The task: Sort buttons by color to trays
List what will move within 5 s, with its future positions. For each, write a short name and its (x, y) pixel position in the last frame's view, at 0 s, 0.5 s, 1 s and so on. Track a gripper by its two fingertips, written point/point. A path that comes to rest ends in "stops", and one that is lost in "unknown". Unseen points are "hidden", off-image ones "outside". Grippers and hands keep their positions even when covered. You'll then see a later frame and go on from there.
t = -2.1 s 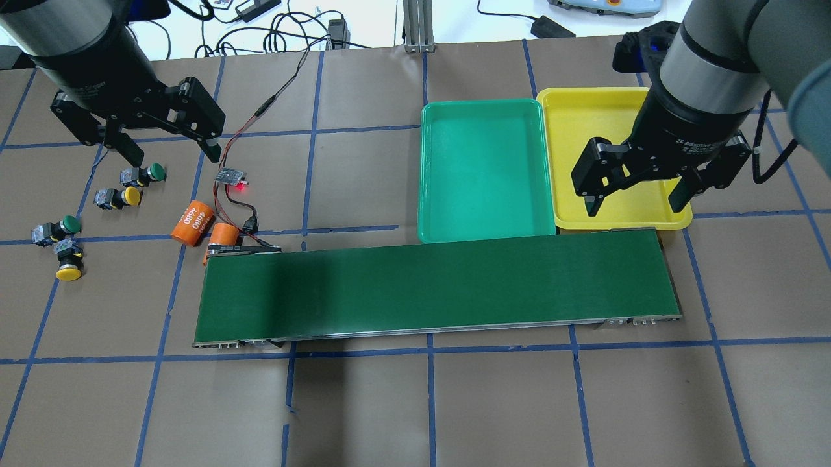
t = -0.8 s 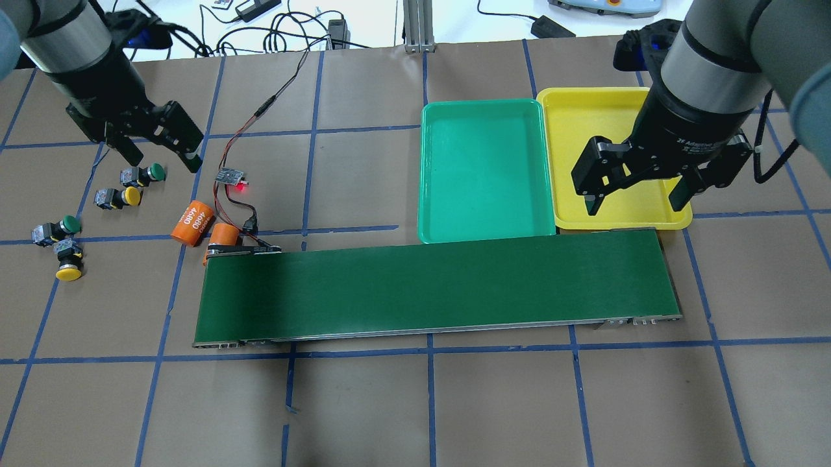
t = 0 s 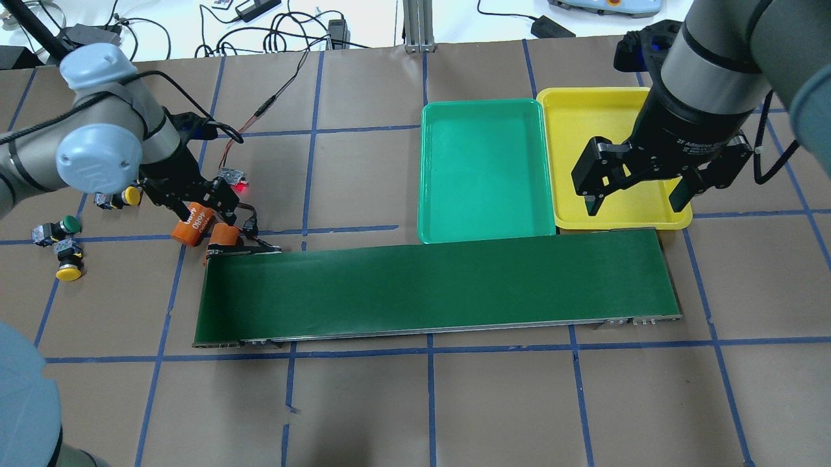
plain orange cylinder: (221, 244) (220, 244) (214, 246) (211, 256) (208, 266) (206, 276) (236, 281) (250, 289) (261, 292) (271, 292) (281, 292)
orange cylinder marked 4680: (192, 222) (191, 224) (182, 223) (169, 217) (155, 212) (142, 206) hidden hidden (142, 206) stops
robot's left gripper: (189, 218)/(231, 221) (204, 232)/(244, 235) (197, 241)/(231, 246) (196, 231)/(217, 234) (167, 220)/(186, 228) (206, 266)/(214, 285) (240, 272)/(244, 293) (242, 264)/(249, 301) (191, 206)/(204, 245) (138, 164)/(161, 189) (136, 183)/(170, 195)

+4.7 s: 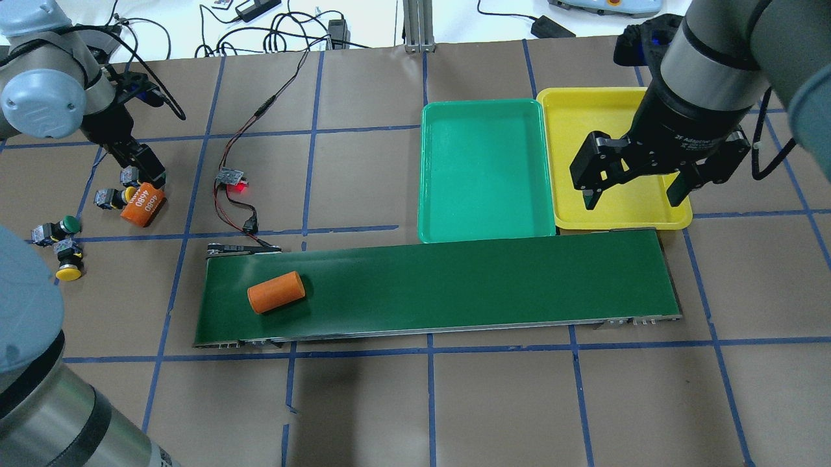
plain orange cylinder: (277, 292) (284, 292) (296, 291) (308, 290) (320, 289) (331, 288) (343, 287) (354, 287) (365, 286) (377, 285) (388, 285)
orange cylinder marked 4680: (144, 204) (144, 204) (141, 205) (140, 207) (143, 207) (149, 205) (154, 203) (162, 204) (207, 240) (246, 272) (252, 279)
yellow push button: (118, 197) (118, 197) (118, 197) (117, 197) (114, 196) (109, 205) (104, 214) (100, 222) hidden hidden hidden
robot's left gripper: (130, 167)/(160, 186) (142, 192)/(176, 202) (127, 192)/(162, 202) (127, 193)/(161, 205) (136, 202)/(170, 214) (140, 209)/(173, 221) (147, 212)/(172, 220) (154, 202)/(170, 211) (189, 230)/(196, 248) (245, 265)/(248, 288) (247, 273)/(247, 296)

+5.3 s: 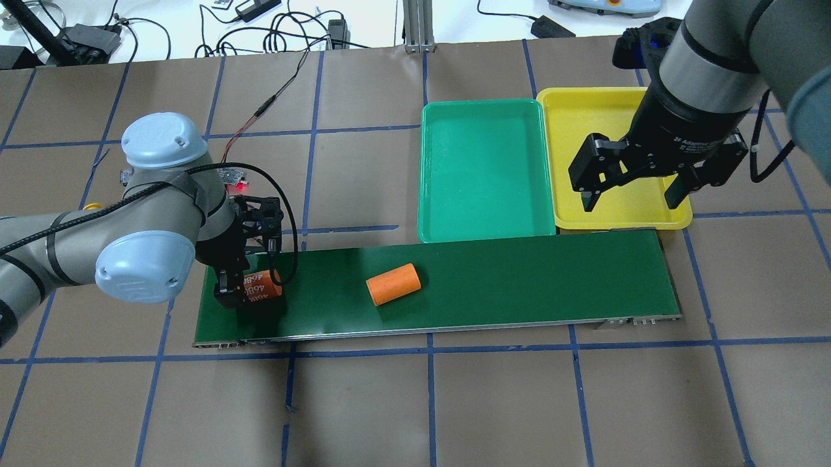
plain orange cylinder: (393, 284) (406, 284) (417, 283) (428, 282) (439, 282) (450, 281) (460, 281) (471, 280) (482, 278) (492, 278) (503, 278)
orange cylinder marked 4680: (255, 287) (264, 286) (276, 285) (287, 284) (297, 283) (308, 283) (318, 282) (328, 282) (339, 281) (349, 280) (361, 280)
green push button: (143, 175) hidden (143, 175) (143, 175) (143, 175) (141, 175) (135, 175) (144, 175) (188, 204) (238, 263) (259, 285)
robot's left gripper: (245, 274)/(245, 301) (219, 236)/(222, 280) (138, 184)/(142, 220) (121, 146)/(119, 179) (131, 165)/(127, 195) (141, 163)/(138, 192) (145, 172)/(144, 186) (141, 172)/(151, 180) (192, 205)/(214, 206) (235, 268)/(258, 268) (246, 281)/(274, 282)

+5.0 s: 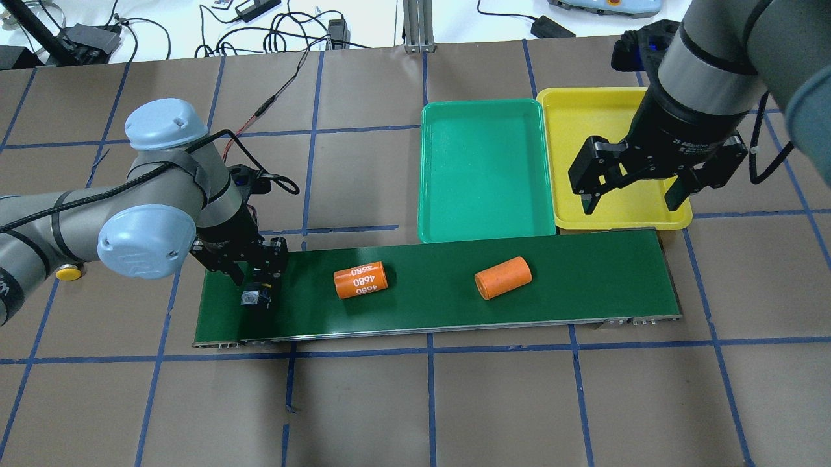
plain orange cylinder: (503, 278) (513, 276) (523, 276) (532, 275) (543, 274) (556, 274) (561, 273) (576, 272) (584, 270) (593, 266) (602, 263)
orange cylinder marked 4680: (361, 280) (371, 279) (380, 278) (389, 278) (401, 277) (413, 276) (418, 276) (433, 275) (442, 274) (452, 274) (463, 273)
green push button: (258, 285) (275, 285) (284, 285) (293, 285) (304, 285) (316, 284) (321, 284) (336, 283) (345, 282) (355, 281) (366, 280)
yellow push button: hidden (100, 222) (100, 222) (100, 222) (100, 222) (100, 222) (104, 220) (117, 208) (185, 252) (244, 290) (263, 298)
robot's left gripper: (247, 282)/(273, 282) (173, 234)/(223, 233) (74, 189)/(116, 195) (72, 191)/(111, 197) (83, 213)/(123, 215) (87, 224)/(124, 224) (103, 229)/(118, 229) (119, 209)/(135, 208) (187, 237)/(204, 234) (242, 295)/(260, 292) (254, 304)/(274, 300)
robot's right gripper: (588, 207)/(664, 205) (591, 209)/(668, 206) (592, 209)/(669, 207) (593, 210)/(670, 207) (593, 210)/(670, 208) (592, 217)/(669, 214) (591, 227)/(667, 225) (591, 228)/(667, 226) (591, 229)/(667, 227) (590, 229)/(666, 226) (588, 215)/(663, 213)

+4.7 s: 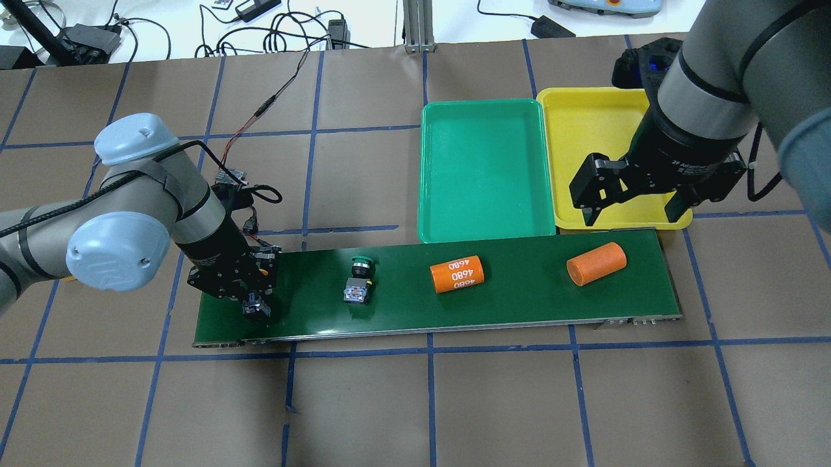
plain orange cylinder: (596, 263) (607, 263) (618, 262) (627, 262) (637, 262) (650, 260) (661, 259) (685, 252) (711, 244) stops
orange cylinder marked 4680: (457, 274) (467, 273) (478, 272) (487, 272) (497, 271) (509, 270) (521, 270) (531, 269) (541, 269) (553, 267) (564, 266)
green push button: (360, 280) (370, 279) (380, 279) (389, 278) (398, 277) (410, 277) (422, 276) (432, 276) (442, 275) (454, 274) (465, 274)
yellow push button: (255, 297) (269, 299) (282, 300) (292, 300) (302, 299) (314, 299) (325, 297) (335, 296) (345, 296) (357, 296) (367, 295)
yellow push button: hidden hidden (69, 259) (69, 259) (69, 259) (69, 259) (70, 256) (131, 254) (198, 252) (245, 287) (260, 290)
robot's left gripper: (252, 304)/(270, 300) (246, 288)/(275, 282) (168, 239)/(219, 229) (73, 249)/(119, 242) (51, 256)/(92, 255) (48, 256)/(84, 255) (69, 253)/(88, 252) (101, 232)/(122, 230) (194, 247)/(218, 243) (232, 282)/(258, 278) (196, 241)/(246, 240)
robot's right gripper: (590, 221)/(665, 219) (586, 206)/(661, 204) (586, 187)/(660, 184) (582, 200)/(654, 198) (584, 205)/(652, 203) (582, 204)/(654, 202) (595, 197)/(667, 198) (597, 201)/(669, 203) (596, 211)/(666, 212) (592, 216)/(662, 218) (591, 220)/(660, 222)

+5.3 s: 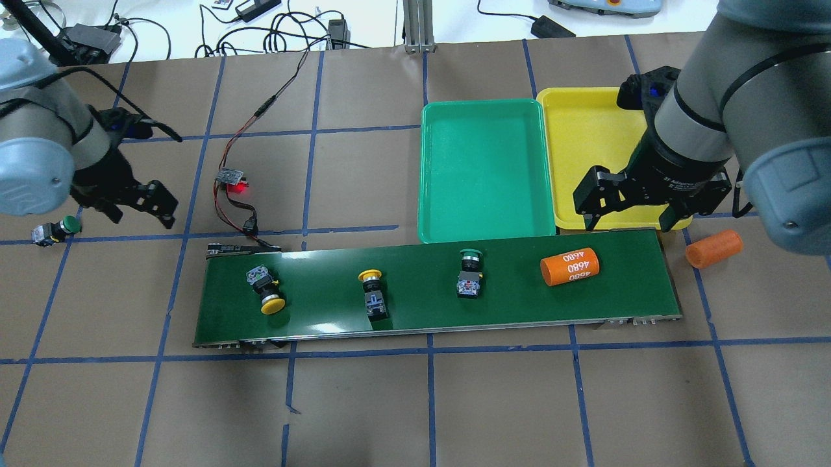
orange cylinder marked 4680: (570, 266) (581, 266) (591, 265) (602, 264) (613, 264) hidden hidden (653, 259) (661, 258) (676, 252) (686, 241)
green push button: (470, 274) (481, 272) (491, 272) (502, 272) (513, 271) (523, 270) (536, 270) (539, 267) (541, 213) (532, 176) (526, 171)
yellow push button: (373, 294) (384, 293) (394, 293) (406, 293) (417, 292) (426, 291) (440, 289) (450, 289) (462, 289) (474, 288) (482, 288)
yellow push button: (266, 289) (277, 289) (286, 288) (297, 287) (308, 287) (318, 287) (331, 286) (341, 285) (353, 285) (365, 284) (373, 283)
green push button: (56, 231) (56, 231) (56, 231) (63, 230) (70, 229) (90, 227) (159, 242) (226, 270) (256, 287) (269, 287) (277, 288)
robot's left gripper: (128, 220)/(176, 225) (40, 207)/(75, 224) (31, 213)/(50, 239) (43, 222)/(58, 247) (61, 234)/(70, 244) (91, 239)/(107, 245) (154, 249)/(175, 251) (228, 283)/(250, 280) (247, 301)/(271, 296) (226, 258)/(277, 248) (206, 180)/(270, 173)
robot's right gripper: (590, 223)/(659, 225) (582, 223)/(650, 226) (553, 233)/(615, 238) (532, 253)/(592, 255) (515, 269)/(572, 271) (509, 279)/(563, 283) (512, 286)/(557, 292) (523, 288)/(545, 291) (527, 233)/(550, 236) (518, 186)/(539, 187) (513, 185)/(536, 186)

